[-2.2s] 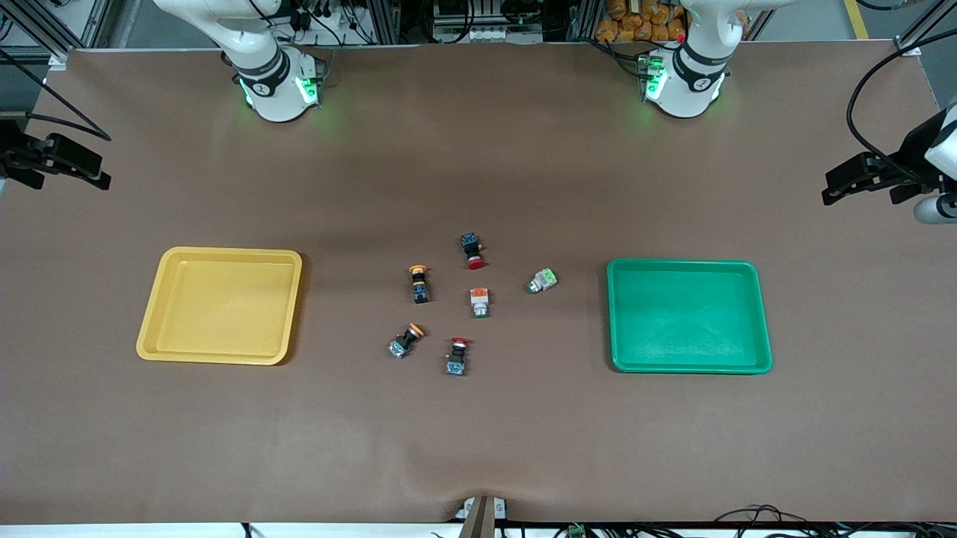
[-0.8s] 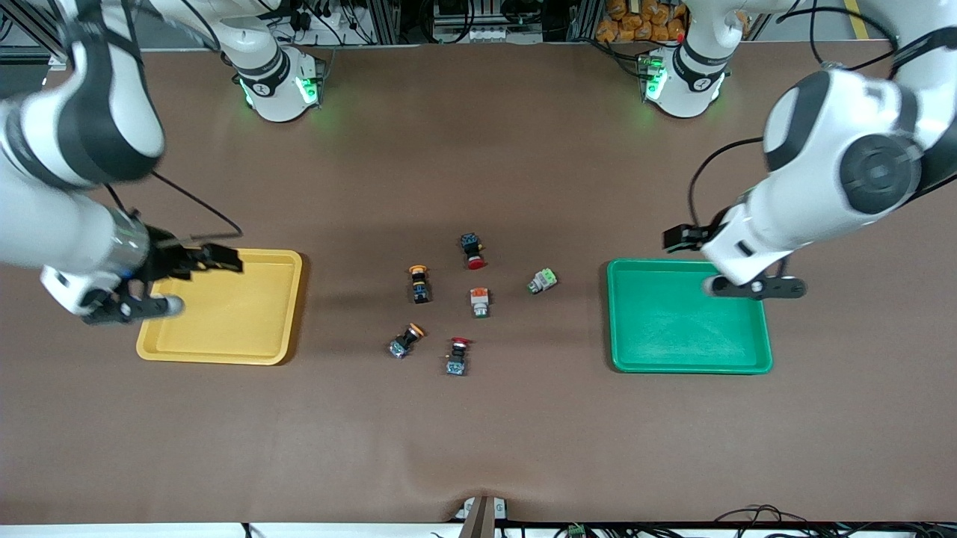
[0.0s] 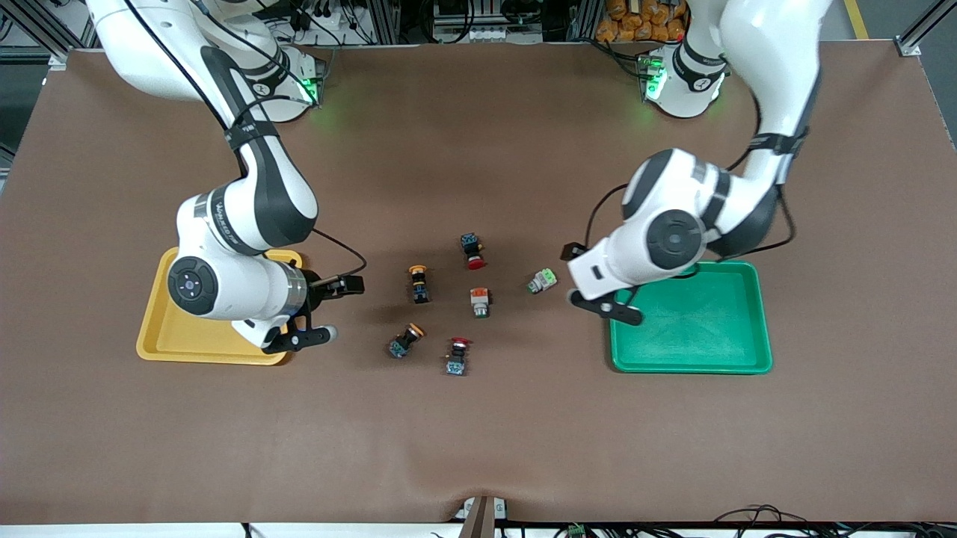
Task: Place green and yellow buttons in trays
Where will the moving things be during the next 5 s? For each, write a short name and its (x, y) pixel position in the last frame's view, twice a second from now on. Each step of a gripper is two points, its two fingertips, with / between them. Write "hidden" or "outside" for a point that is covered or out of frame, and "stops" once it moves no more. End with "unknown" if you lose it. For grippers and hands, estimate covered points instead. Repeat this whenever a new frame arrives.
yellow-capped black button: (419, 284) (419, 284) (419, 284) (419, 284) (405, 284) (303, 302) (215, 305) hidden hidden hidden hidden
grey button with green block: (543, 279) hidden hidden hidden hidden hidden hidden hidden hidden hidden (658, 297)
robot's left gripper: (572, 261)/(615, 275) (542, 264)/(578, 283) (531, 265)/(564, 286) (533, 276)/(556, 293) (547, 285)/(561, 295) (626, 294)/(643, 303) (651, 295)/(668, 303) (644, 294)/(681, 312) (605, 304)/(645, 322) (558, 295)/(600, 304) (509, 282)/(550, 283)
robot's right gripper: (320, 298)/(360, 288) (367, 299)/(405, 295) (399, 293)/(436, 289) (412, 292)/(429, 290) (402, 294)/(416, 293) (310, 308)/(324, 306) (222, 313)/(235, 308) (160, 307)/(189, 291) (223, 325)/(261, 303) (284, 323)/(324, 320) (350, 321)/(384, 340)

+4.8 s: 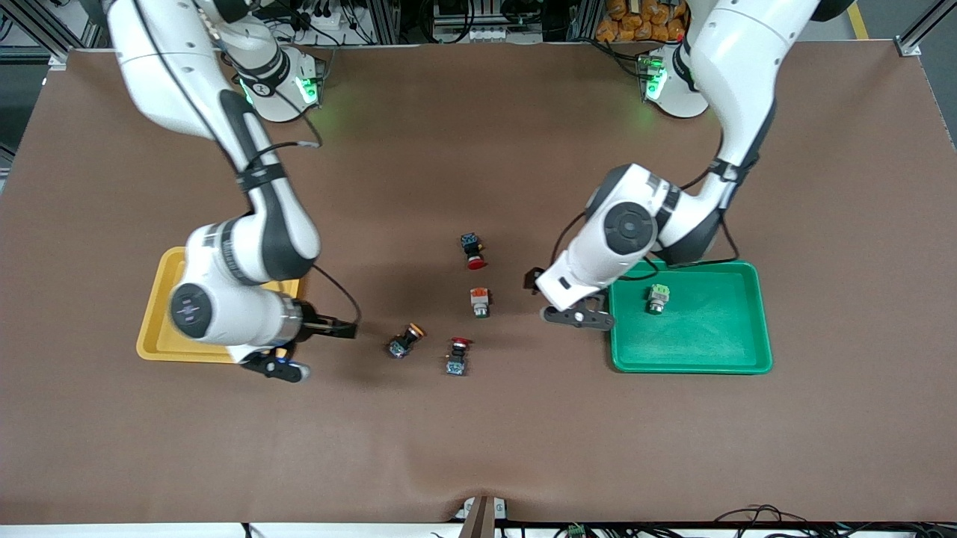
yellow-capped black button: (405, 341) (405, 341) (408, 343) (394, 341) (310, 322) (254, 311) (249, 313) stops
grey button with orange block: (480, 302) (480, 302) (480, 302) (480, 302) (480, 302) hidden hidden hidden hidden (682, 324) (686, 324)
robot's left gripper: (536, 290)/(578, 295) (484, 282)/(525, 282) (482, 291)/(521, 290) (481, 290)/(521, 290) (466, 289)/(504, 288) (469, 291)/(491, 291) (477, 303)/(494, 303) (541, 308)/(560, 307) (625, 306)/(643, 307) (674, 312)/(692, 314) (687, 310)/(705, 313)
robot's right gripper: (317, 320)/(355, 330) (374, 331)/(403, 356) (398, 340)/(417, 355) (394, 343)/(407, 354) (304, 315)/(322, 321) (203, 303)/(221, 302) (155, 289)/(196, 281) (110, 264)/(162, 254) (102, 262)/(152, 257) (105, 228)/(159, 226) (111, 211)/(169, 212)

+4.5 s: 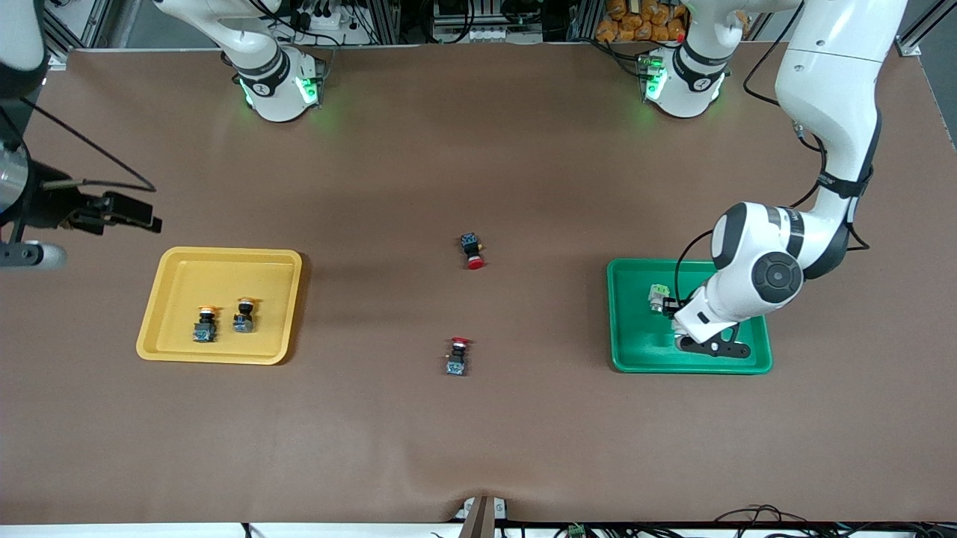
robot's left gripper: (674, 312)/(692, 314) (687, 310)/(705, 313) (679, 312)/(717, 318) (692, 316)/(736, 323) (712, 306)/(762, 315) (760, 249)/(818, 256) (805, 165)/(872, 169) (838, 119)/(911, 120) (845, 148)/(916, 150) (847, 151)/(917, 152) (853, 157)/(922, 157)
robot's right gripper: (105, 228)/(159, 226) (111, 211)/(169, 212) (70, 198)/(129, 203) (60, 181)/(120, 182) (61, 181)/(122, 182) (68, 183)/(129, 183) (65, 183)/(126, 183) (66, 179)/(126, 185) (49, 180)/(108, 184) stops

